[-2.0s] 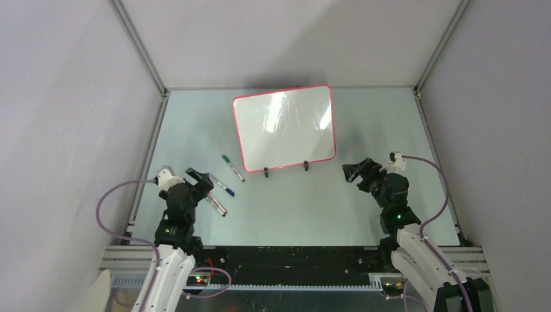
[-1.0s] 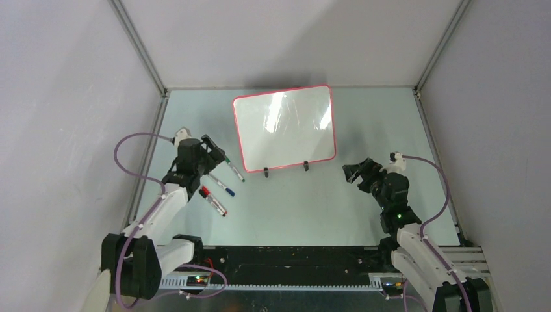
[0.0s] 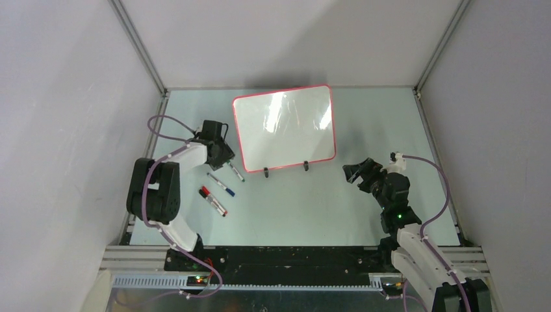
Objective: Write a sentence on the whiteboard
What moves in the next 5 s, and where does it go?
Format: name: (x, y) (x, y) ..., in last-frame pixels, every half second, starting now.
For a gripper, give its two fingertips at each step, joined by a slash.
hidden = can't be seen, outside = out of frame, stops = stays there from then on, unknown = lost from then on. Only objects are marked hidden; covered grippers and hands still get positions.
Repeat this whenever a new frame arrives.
green marker with white barrel: (234, 170) (234, 170) (227, 172) (240, 180) (251, 173) (257, 170) stops
green marker cap: (226, 159) (226, 159) (218, 161) (227, 169) (237, 160) (243, 159) stops
robot's left gripper: (222, 165)/(231, 158) (223, 164)/(228, 160) (218, 160)/(218, 160) (228, 170)/(228, 170) (240, 161)/(240, 161) (246, 160)/(246, 160) stops
robot's right gripper: (345, 166)/(361, 173) (346, 165)/(362, 172) (342, 166)/(357, 171) (300, 180)/(315, 173) (261, 172)/(275, 164) (253, 168)/(263, 164) (252, 168)/(257, 166) (251, 169)/(260, 167) (251, 168)/(261, 166) stops

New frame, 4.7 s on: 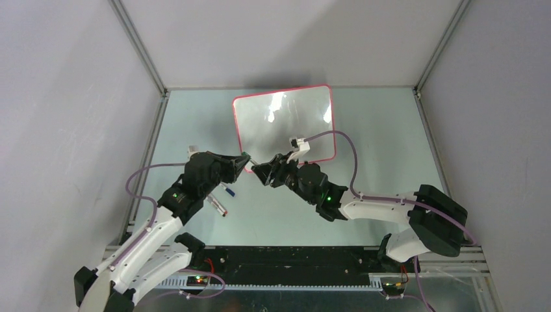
green marker with white barrel: (259, 166) (259, 166) (259, 166) (260, 167) (274, 169) (304, 171) (312, 180) (315, 182) (316, 183) (318, 179) (324, 172)
green marker cap: (245, 156) (246, 156) (246, 156) (246, 157) (236, 161) (211, 166) (214, 175) (212, 171) stops
robot's left gripper: (248, 157)/(248, 157) (248, 158)/(248, 158) (248, 157)/(248, 157) (248, 157)/(248, 157) (219, 151)/(219, 151) (209, 166)/(209, 166) (215, 173)/(215, 173) (213, 168)/(213, 168) (205, 174)/(215, 165) (203, 164)/(220, 150) (221, 134)/(237, 132)
robot's right gripper: (253, 166)/(260, 164) (254, 164)/(260, 163) (256, 164)/(258, 164) (256, 164)/(257, 164) (275, 176)/(276, 175) (308, 170)/(309, 169) (311, 181)/(312, 180) (314, 182)/(315, 181) (316, 183)/(318, 183) (319, 177)/(321, 177) (327, 171)/(328, 171)

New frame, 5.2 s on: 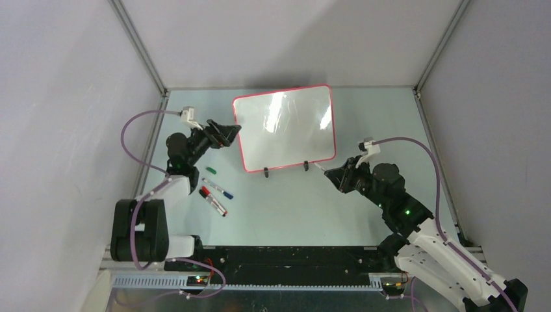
red-framed whiteboard: (285, 128) (285, 128) (285, 128) (285, 128) (287, 130) (295, 132) stops
green marker with white barrel: (325, 172) (323, 166) (321, 161) (319, 160) (319, 161) stops
robot's left gripper: (225, 126)/(239, 125) (229, 113)/(238, 113) (230, 103)/(233, 103) (234, 104)/(236, 104) (239, 108)/(239, 108) (246, 118)/(246, 118) (249, 126)/(249, 126) (250, 127)/(252, 127) (239, 139)/(253, 141) (213, 157)/(230, 154) (208, 159)/(225, 155)
robot's right gripper: (326, 171)/(327, 171) (325, 166)/(326, 166) (322, 161)/(324, 161) (320, 160)/(321, 160) (320, 161)/(321, 161) (323, 165)/(324, 164) stops

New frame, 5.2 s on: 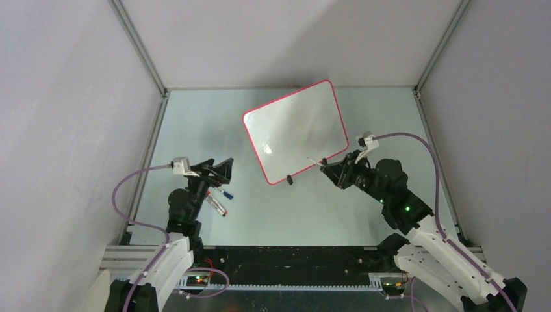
red-framed whiteboard: (296, 133) (296, 133) (296, 133) (296, 133) (296, 133) (295, 132) (293, 133) (290, 139) (287, 147) (281, 152) (281, 153)
robot's left gripper: (213, 159)/(231, 158) (232, 160)/(248, 163) (238, 160)/(254, 165) (243, 151)/(257, 154) (250, 136)/(262, 138) (259, 137)/(263, 138) (259, 138)/(259, 138) (258, 151)/(258, 151) (257, 164)/(257, 164) (251, 169)/(251, 169) (251, 166)/(251, 166)

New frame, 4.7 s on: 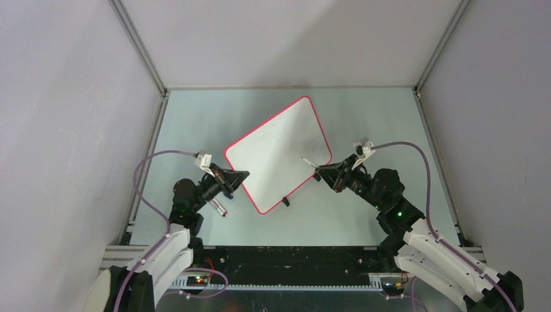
green marker with white barrel: (313, 165) (313, 165) (313, 165) (313, 167) (313, 168) (312, 170) (310, 171) (305, 166) (303, 166) (306, 164) (301, 156)
robot's left gripper: (247, 171)/(247, 171) (253, 163)/(253, 163) (250, 167)/(255, 169) (247, 164)/(255, 167) (243, 160)/(255, 165) (247, 163)/(256, 166) (251, 162)/(254, 164) stops
robot's right gripper: (317, 168)/(318, 167) (317, 167)/(318, 167) (317, 168)/(318, 168) (316, 169)/(318, 168) (316, 169)/(317, 169) (315, 171)/(316, 170) (313, 173)/(314, 172) (305, 168)/(307, 167) (305, 166)/(307, 166) (311, 164)/(312, 164) (306, 161)/(307, 161)

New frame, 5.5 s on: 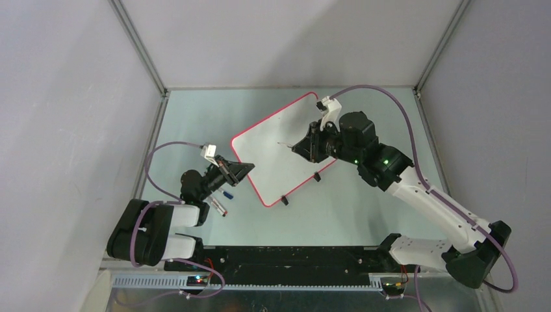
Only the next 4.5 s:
green marker with white barrel: (292, 147) (284, 134) (282, 135) (282, 138) (274, 139) (262, 144) (254, 147) (253, 147) (253, 145) (252, 142)
robot's right gripper: (293, 148)/(295, 147) (284, 133)/(286, 132) (279, 134)/(280, 133) (280, 138)/(281, 137) (274, 140)/(275, 139) (262, 145)/(263, 144) (250, 145)/(252, 144) stops

